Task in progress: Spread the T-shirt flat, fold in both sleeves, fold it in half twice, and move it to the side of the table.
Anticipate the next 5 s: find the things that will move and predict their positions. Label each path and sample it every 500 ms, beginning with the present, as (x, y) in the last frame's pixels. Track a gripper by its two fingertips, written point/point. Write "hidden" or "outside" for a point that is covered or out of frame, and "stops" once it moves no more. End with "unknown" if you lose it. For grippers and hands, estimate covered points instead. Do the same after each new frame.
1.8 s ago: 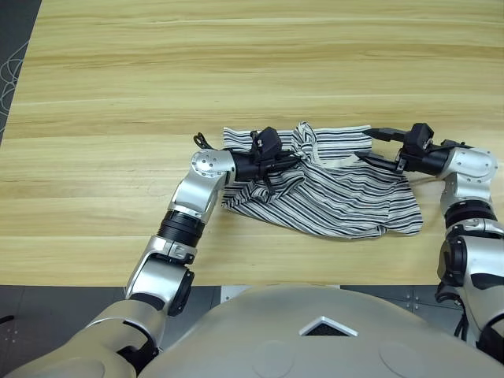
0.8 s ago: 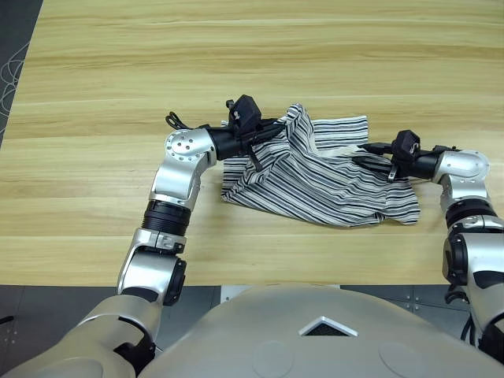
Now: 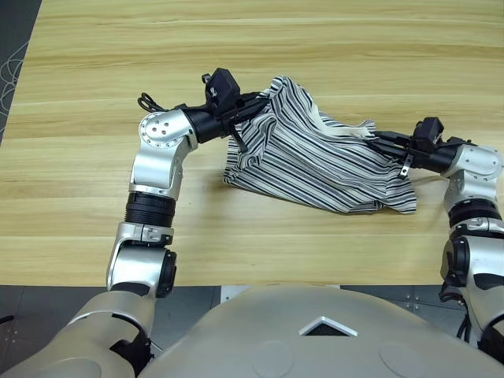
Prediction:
black-and-white striped T-shirt: (315, 155) (309, 154) (307, 154) (295, 88) (312, 53) (305, 62) (294, 110) (294, 140) (297, 152) (298, 157) (298, 157)
left gripper: (269, 96)/(269, 100) (269, 94)/(269, 98) (269, 94)/(269, 98) (218, 2)/(222, 5) outside (212, 61)/(214, 68) (232, 126)/(233, 132) (248, 179)/(245, 191) (251, 196)/(244, 217) (259, 170)/(251, 204) (260, 95)/(262, 136)
right gripper: (369, 133)/(365, 141) (345, 143)/(328, 160) (343, 148)/(330, 154) (365, 52)/(360, 54) outside (370, 65)/(365, 70) (361, 124)/(354, 134) (352, 179)/(347, 196) (347, 204)/(349, 227) (342, 146)/(342, 180) (337, 65)/(327, 103)

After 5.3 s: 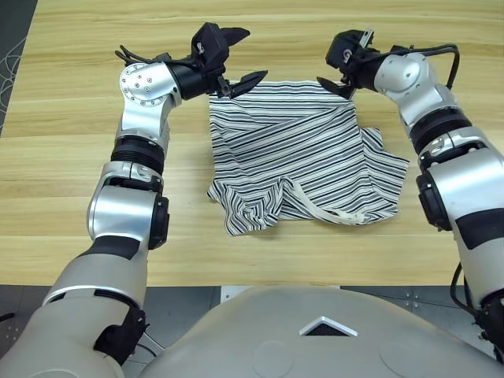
black-and-white striped T-shirt: (298, 157) (293, 154) (268, 145) (268, 147) (265, 148) (259, 148) (261, 147) (269, 147) (277, 147) (289, 145) (301, 142)
left gripper: (250, 32)/(268, 72) (218, 87)/(245, 110) (188, 82)/(215, 104) (186, 82)/(213, 105) (190, 67)/(217, 92) (197, 42)/(223, 69) (215, 77)/(234, 106) (241, 154)/(246, 183) (266, 231)/(259, 261) (264, 196)/(261, 227) (261, 161)/(264, 193)
right gripper: (335, 47)/(317, 77) (331, 24)/(314, 68) (316, 76)/(304, 118) (330, 148)/(329, 186) (344, 136)/(342, 176) (346, 83)/(335, 128) (342, 63)/(328, 109) (335, 67)/(321, 109) (328, 70)/(313, 109) (341, 69)/(326, 106) (354, 67)/(339, 103)

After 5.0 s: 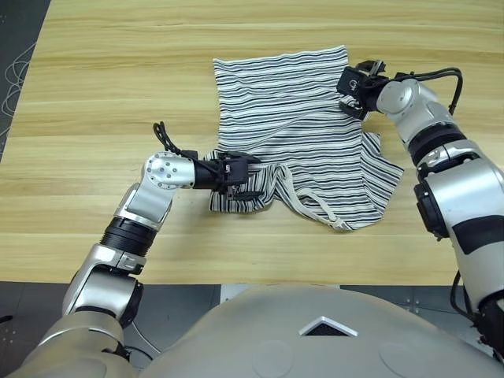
left gripper: (261, 161)/(264, 193) (247, 183)/(241, 213) (235, 198)/(228, 230) (243, 162)/(241, 198) (222, 116)/(231, 148) (201, 89)/(213, 125) (194, 104)/(205, 136) (189, 134)/(197, 159) (191, 164)/(194, 185) (197, 180)/(198, 189) (206, 184)/(206, 188)
right gripper: (354, 67)/(339, 103) (357, 67)/(341, 103) (360, 67)/(343, 102) (348, 39)/(335, 83) (340, 42)/(327, 88) (341, 51)/(328, 98) (354, 65)/(339, 109) (366, 76)/(348, 118) (361, 80)/(344, 122) (357, 86)/(342, 127) (354, 88)/(339, 128)

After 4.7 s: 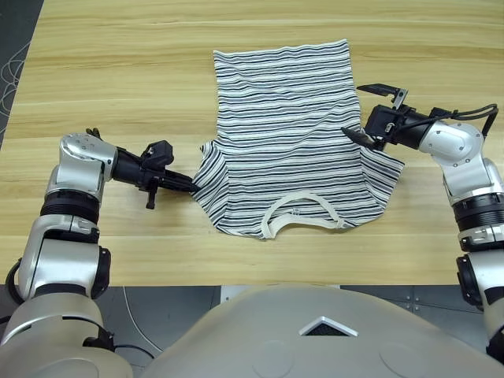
left gripper: (198, 187)/(198, 190) (212, 183)/(212, 186) (225, 179)/(225, 182) (238, 175)/(239, 179) (232, 145)/(235, 159) (226, 114)/(231, 139) (218, 99)/(226, 130) (217, 95)/(225, 126) (217, 98)/(226, 128) (214, 104)/(223, 133) (214, 105)/(223, 134)
right gripper: (356, 87)/(341, 128) (353, 88)/(338, 129) (350, 90)/(335, 130) (346, 91)/(332, 131) (379, 105)/(367, 139) (411, 120)/(403, 148) (413, 140)/(402, 164) (397, 151)/(390, 170) (394, 159)/(390, 166) (392, 153)/(389, 157) (382, 149)/(379, 153)

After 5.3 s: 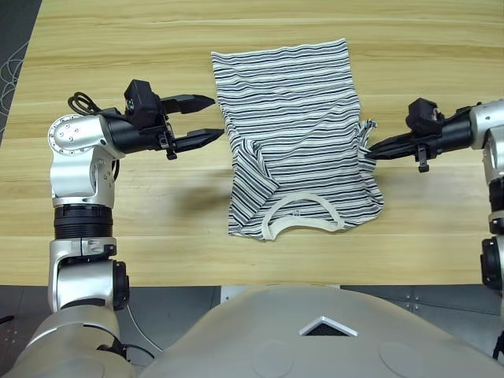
left gripper: (215, 102)/(224, 132) (219, 100)/(228, 131) (216, 102)/(226, 134) (218, 155)/(220, 180) (225, 228)/(215, 239) (230, 216)/(223, 229) (241, 210)/(235, 224) (247, 208)/(239, 218) (245, 202)/(239, 210) (244, 197)/(239, 202) (240, 195)/(237, 198)
right gripper: (367, 150)/(365, 156) (338, 161)/(337, 169) (364, 147)/(361, 172) (382, 162)/(381, 191) (361, 203)/(368, 222) (357, 200)/(365, 218) (346, 204)/(357, 220) (344, 206)/(353, 214) (341, 206)/(349, 213) (339, 206)/(346, 211) (339, 213)/(346, 218)

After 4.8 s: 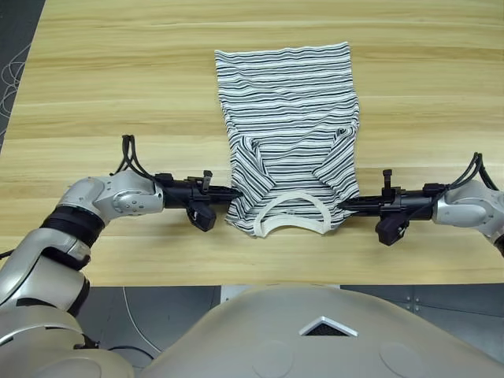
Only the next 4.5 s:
black-and-white striped T-shirt: (291, 140) (287, 156) (285, 165) (283, 146) (282, 135) (282, 129) stops
left gripper: (243, 194)/(239, 197) (235, 197)/(233, 200) (228, 194)/(226, 196) (222, 152)/(220, 156) (219, 120)/(218, 125) (219, 98)/(218, 103) (218, 96)/(219, 105) (209, 85)/(218, 99) (201, 66)/(215, 78) (218, 91)/(235, 109)
right gripper: (337, 206)/(343, 210) (342, 223)/(349, 229) (346, 216)/(350, 221) (339, 152)/(340, 159) (335, 114)/(335, 121) (329, 87)/(329, 94) (329, 84)/(326, 95) (335, 68)/(324, 92) (347, 49)/(322, 88) (346, 43)/(317, 92)

